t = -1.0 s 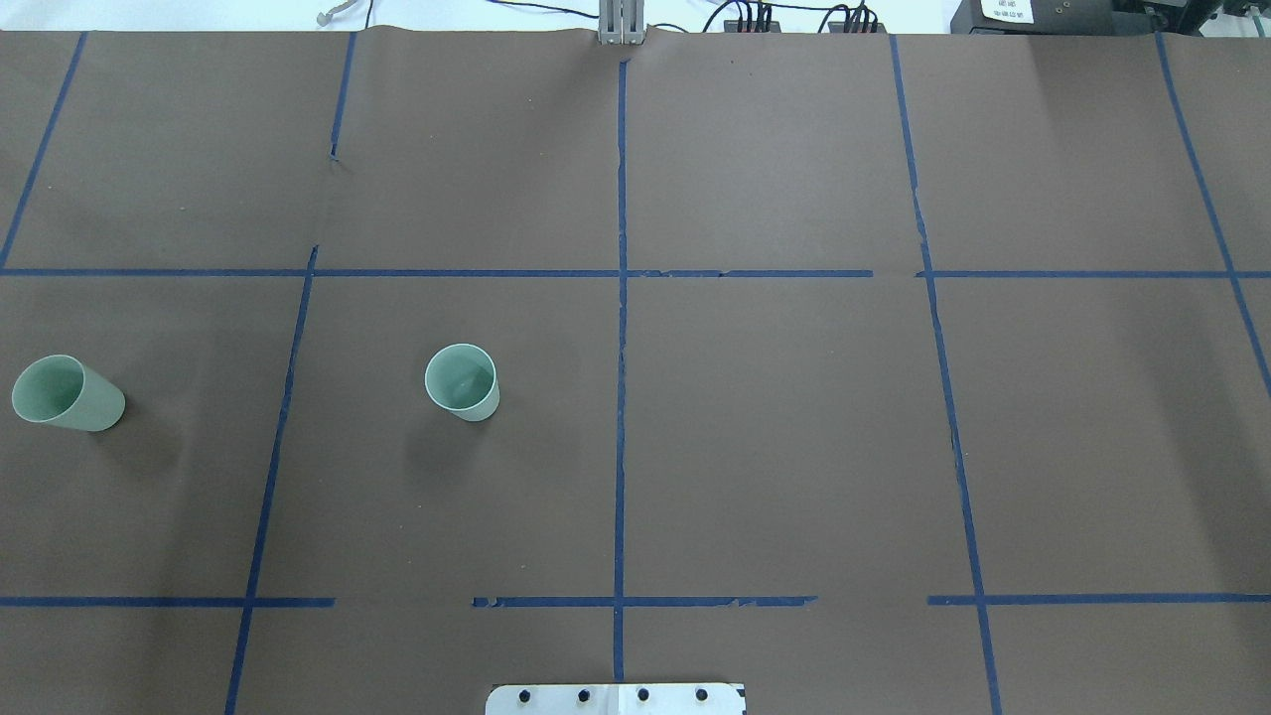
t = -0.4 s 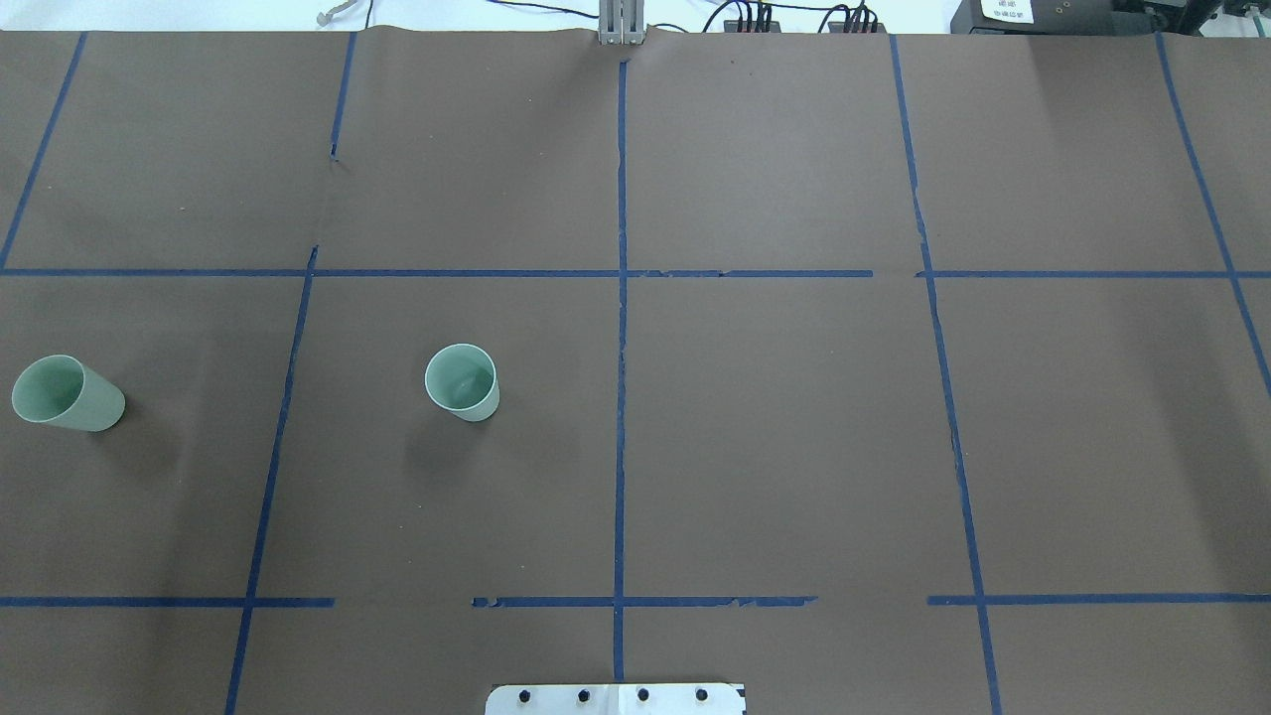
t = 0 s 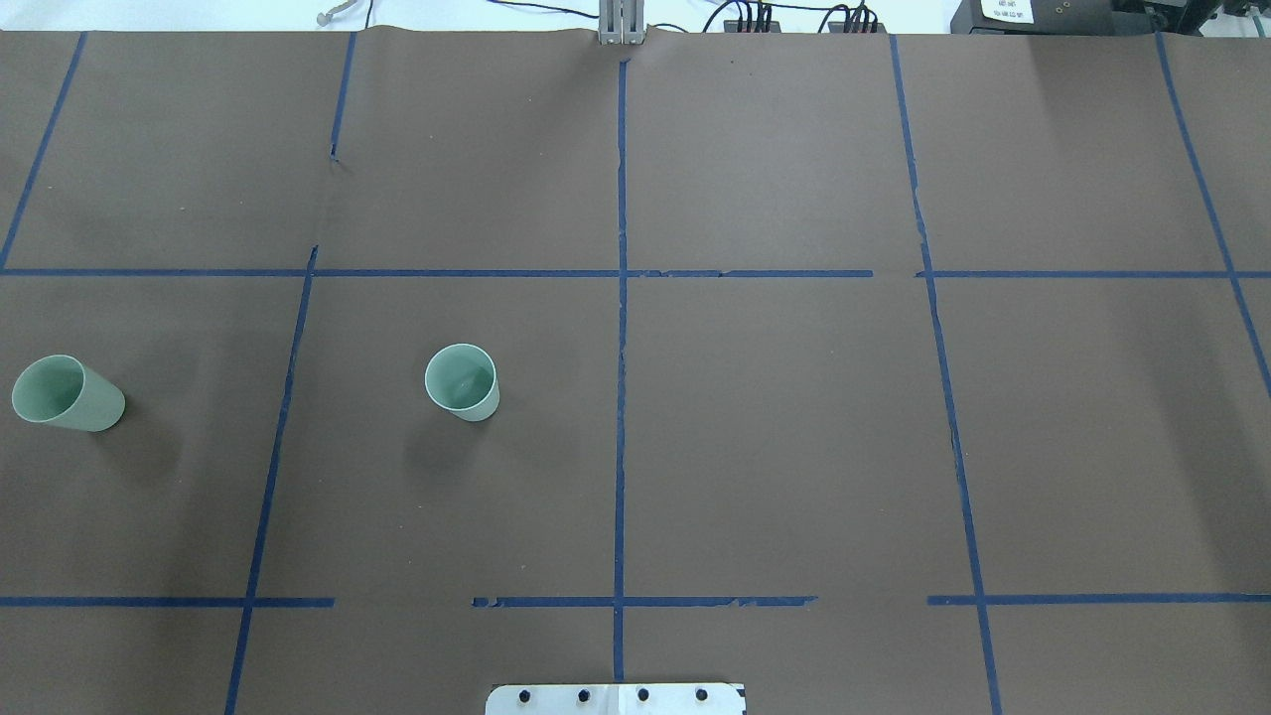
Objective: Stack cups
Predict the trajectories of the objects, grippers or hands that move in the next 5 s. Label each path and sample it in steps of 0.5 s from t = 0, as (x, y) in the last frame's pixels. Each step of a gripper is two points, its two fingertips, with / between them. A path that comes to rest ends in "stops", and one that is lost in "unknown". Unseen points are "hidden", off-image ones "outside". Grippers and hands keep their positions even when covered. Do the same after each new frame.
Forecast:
mint green cup: (67, 395) (67, 395) (67, 395) (67, 395) (73, 393) (79, 391) (90, 375) (142, 326) (331, 320) (429, 345) (435, 344)
robot's left gripper: outside outside outside outside/(38, 366) outside/(56, 388) (26, 401)/(41, 401) (48, 384)/(51, 384) (92, 325)/(95, 324) (291, 331)/(294, 330) (399, 362)/(402, 360) (398, 352)/(401, 351)

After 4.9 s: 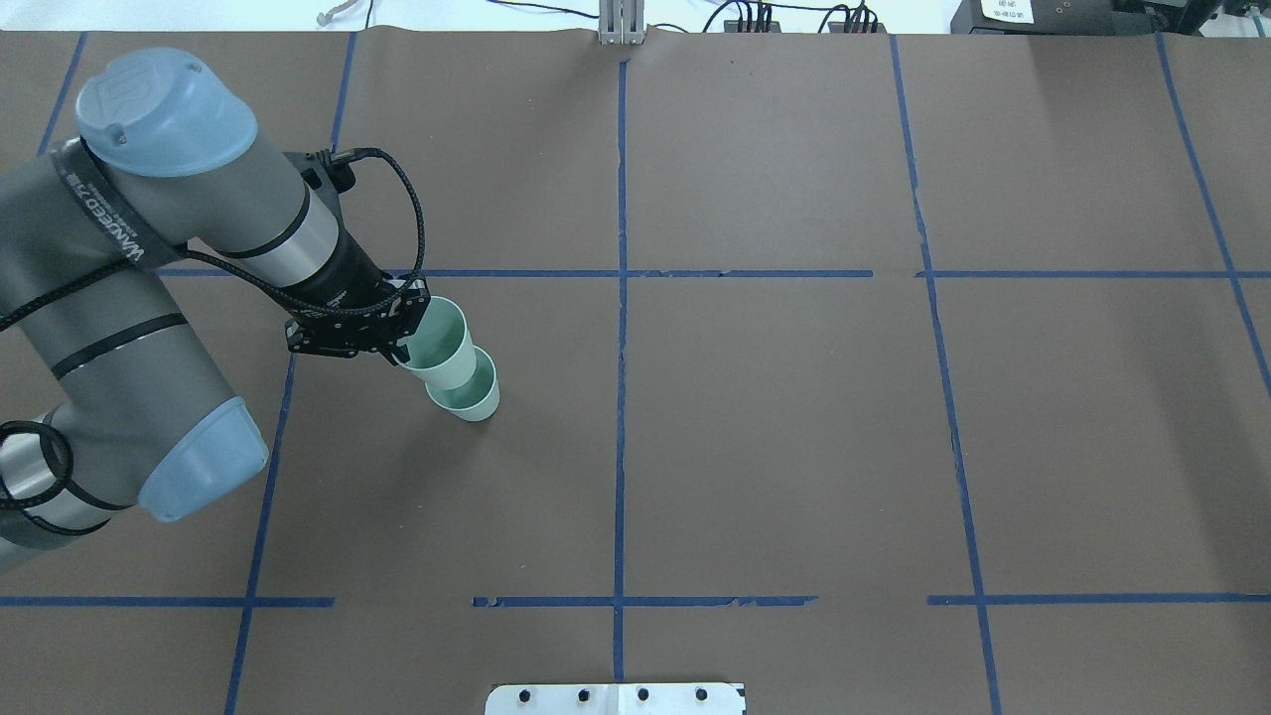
mint green cup: (435, 344) (438, 347) (453, 368) stops
robot's left gripper: (399, 355)/(402, 354) (405, 361)/(407, 360) (408, 375)/(420, 371) (375, 378)/(437, 359) (209, 335)/(295, 330) outside outside outside stops

